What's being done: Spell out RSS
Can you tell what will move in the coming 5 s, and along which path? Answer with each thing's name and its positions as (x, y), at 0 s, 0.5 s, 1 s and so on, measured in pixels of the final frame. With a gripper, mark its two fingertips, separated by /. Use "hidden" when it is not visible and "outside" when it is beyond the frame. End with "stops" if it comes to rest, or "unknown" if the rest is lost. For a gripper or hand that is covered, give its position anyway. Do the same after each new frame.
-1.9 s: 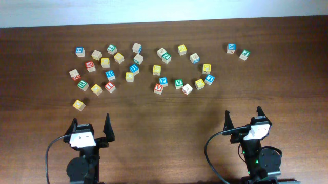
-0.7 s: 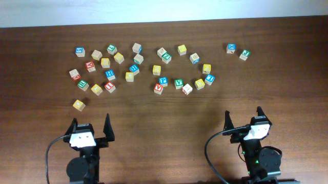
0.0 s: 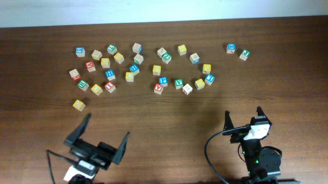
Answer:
robot's left gripper: (91, 114)/(125, 129) (114, 66)/(136, 82) (104, 77)/(131, 77) (62, 92)/(86, 77) (53, 114)/(75, 95) (53, 114)/(76, 95) (53, 113)/(76, 95) (53, 113)/(76, 95) (50, 107)/(73, 89) (107, 72)/(130, 65) (126, 62)/(149, 59)
robot's right gripper: (227, 112)/(253, 109) (227, 112)/(253, 109) (227, 112)/(253, 109) (227, 112)/(253, 109) (203, 130)/(221, 113) (216, 118)/(241, 97) (203, 104)/(222, 91) (176, 109)/(198, 109) (231, 79)/(252, 92) stops

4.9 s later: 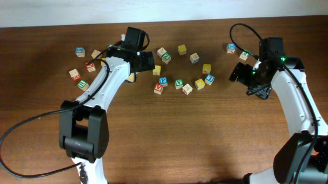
green R letter block: (83, 85) (83, 85) (83, 85) (83, 85) (83, 85) (83, 85) (83, 85) (83, 77) (77, 59) (147, 111) (144, 111)
robot's left gripper: (126, 67)/(149, 63) (146, 55)/(169, 60) (146, 60)/(168, 64) (74, 84)/(94, 70) (81, 86)/(102, 73) (78, 92)/(93, 79) (76, 85)/(85, 78) (82, 88)/(85, 85) (75, 60)/(81, 56) (144, 111)/(149, 110) (136, 110)/(142, 110)

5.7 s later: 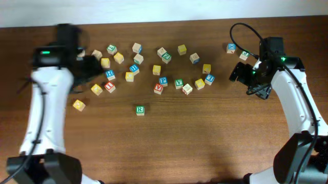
robot's left gripper: (83, 82)/(108, 69) (52, 109)/(73, 88) stops
robot's right gripper: (231, 79)/(252, 91) (231, 79)/(252, 91) (187, 80)/(208, 87) (138, 104)/(155, 91) (196, 64)/(218, 66) (155, 71)/(175, 64) (145, 70)/(165, 67) (161, 86)/(186, 83) (140, 68)/(161, 65) (138, 63)/(159, 58) (151, 69)/(157, 68)

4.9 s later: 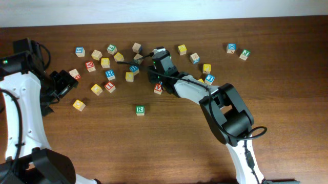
robot's right gripper: (148, 69)/(159, 66) (159, 54)/(165, 53) (182, 105)/(188, 105) (156, 107)/(169, 110) (159, 120)/(166, 103) (157, 108)/(159, 106) (152, 110)/(156, 110) (147, 112)/(160, 111) (206, 73)/(233, 81) (199, 73)/(222, 73) (232, 74)/(254, 85)

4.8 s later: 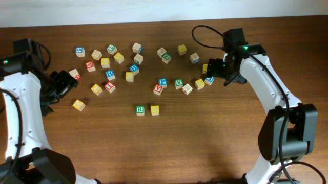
yellow S letter block: (155, 110) (155, 110) (155, 110) (155, 110) (155, 110) (155, 110) (155, 110) (155, 110) (155, 110) (156, 112) (157, 117)
robot's left gripper: (53, 109)/(74, 89) (52, 109)/(73, 89) (78, 66)/(97, 51) (66, 77)/(89, 64) (66, 68)/(86, 55) (129, 49)/(151, 44) (90, 58)/(112, 51) (113, 59)/(130, 49) (115, 59)/(124, 53) (119, 59)/(123, 56) (151, 84)/(158, 82)
robot's right gripper: (210, 74)/(233, 78) (237, 79)/(257, 94) stops

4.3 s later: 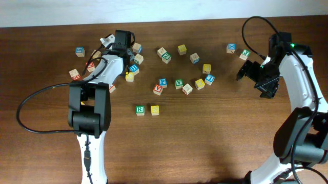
yellow S letter block: (155, 110) (156, 115) (158, 119) (158, 122) (158, 122) (158, 122) (158, 122) (158, 122) hidden hidden hidden
yellow S letter block: hidden hidden hidden (148, 98) (159, 90) hidden hidden hidden hidden hidden hidden
robot's left gripper: (116, 59)/(123, 55) (118, 46)/(124, 42) (153, 98)/(164, 96) (138, 95)/(151, 96) (156, 89)/(162, 89) (179, 107)/(189, 112) (191, 109)/(194, 111) (178, 98)/(194, 106) (182, 115)/(198, 108) (184, 111)/(192, 105) (185, 113)/(191, 108)

